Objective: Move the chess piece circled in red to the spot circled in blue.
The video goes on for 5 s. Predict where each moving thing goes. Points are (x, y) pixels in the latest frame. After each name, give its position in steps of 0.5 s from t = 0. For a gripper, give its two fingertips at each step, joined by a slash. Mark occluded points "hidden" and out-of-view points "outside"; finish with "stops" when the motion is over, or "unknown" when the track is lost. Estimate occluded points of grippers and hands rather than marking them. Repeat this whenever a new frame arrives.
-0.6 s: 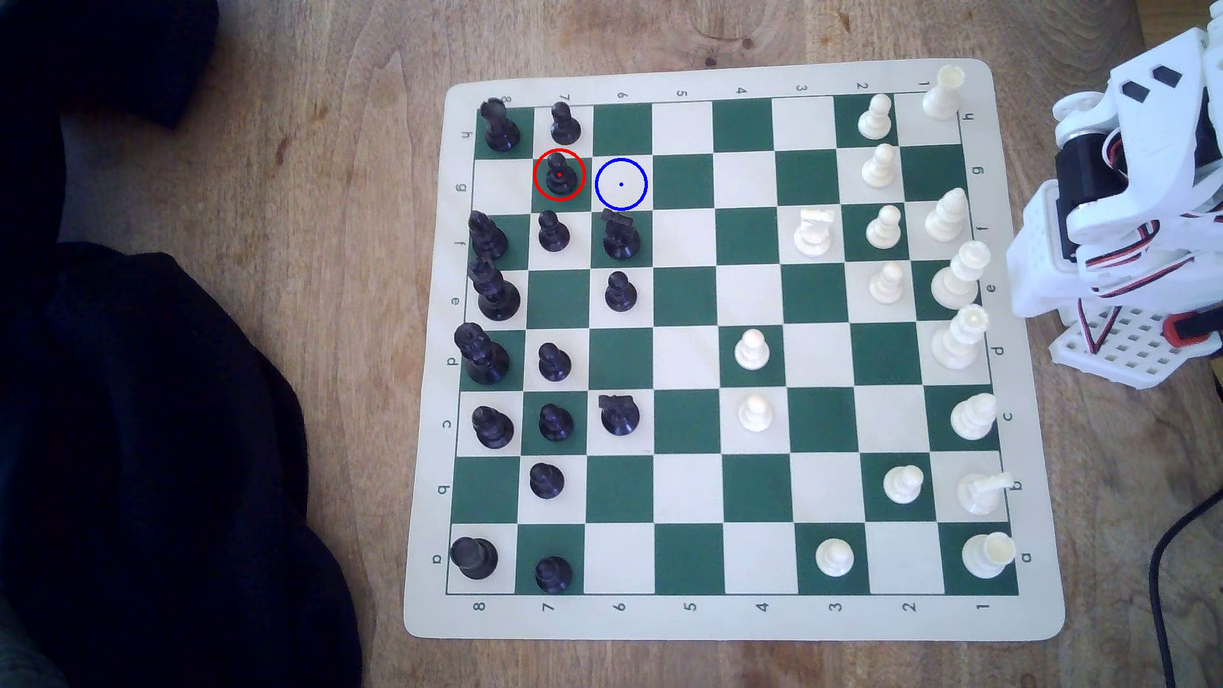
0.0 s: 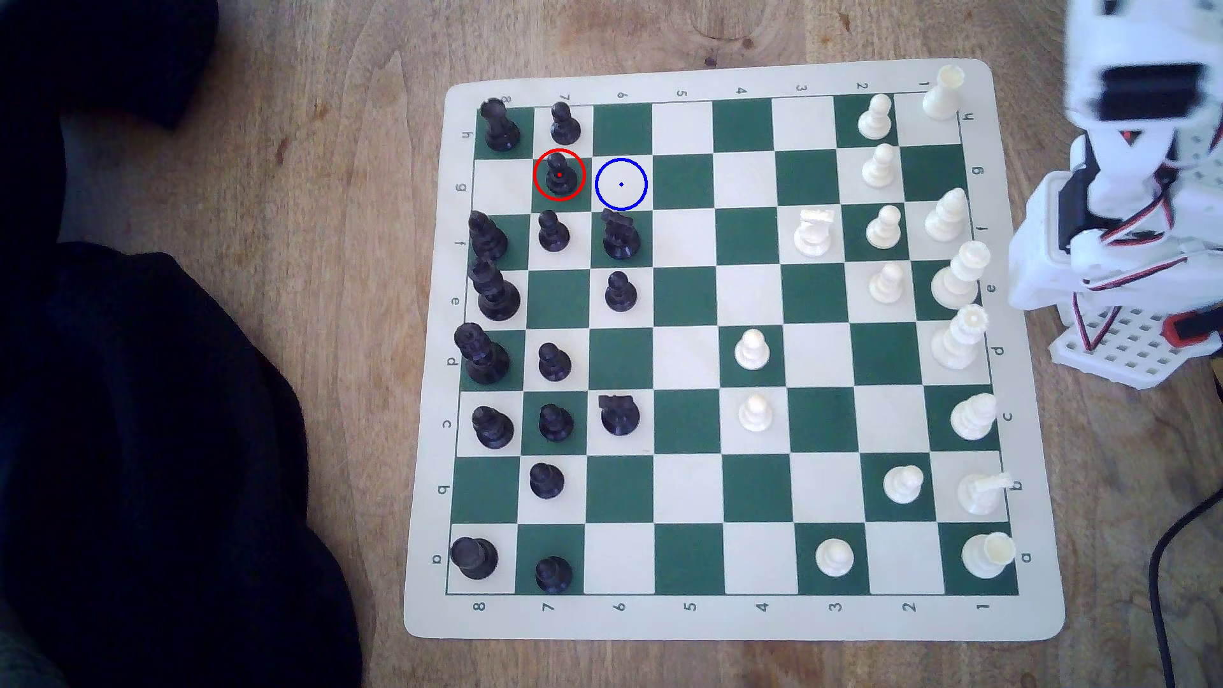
gripper: outside outside (698, 34)/(691, 75) (649, 62)/(638, 95) (570, 116)/(562, 149) (551, 124)/(543, 156) (567, 153)/(560, 183) (556, 155)/(549, 185) (543, 141)/(536, 166) (545, 151)/(539, 175) (551, 155)/(547, 169)

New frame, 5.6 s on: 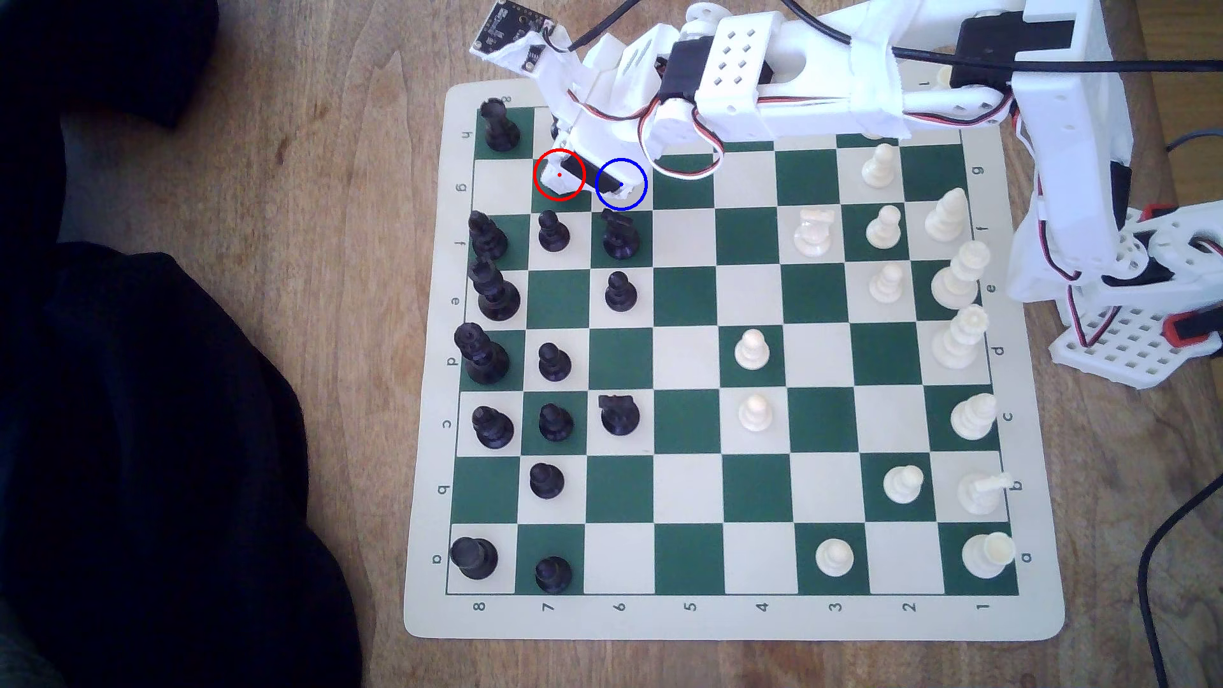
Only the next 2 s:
gripper: (549, 160)/(546, 171) (570, 138)/(568, 149) (603, 158)/(602, 169) (607, 157)/(606, 169) (611, 165)/(609, 176)

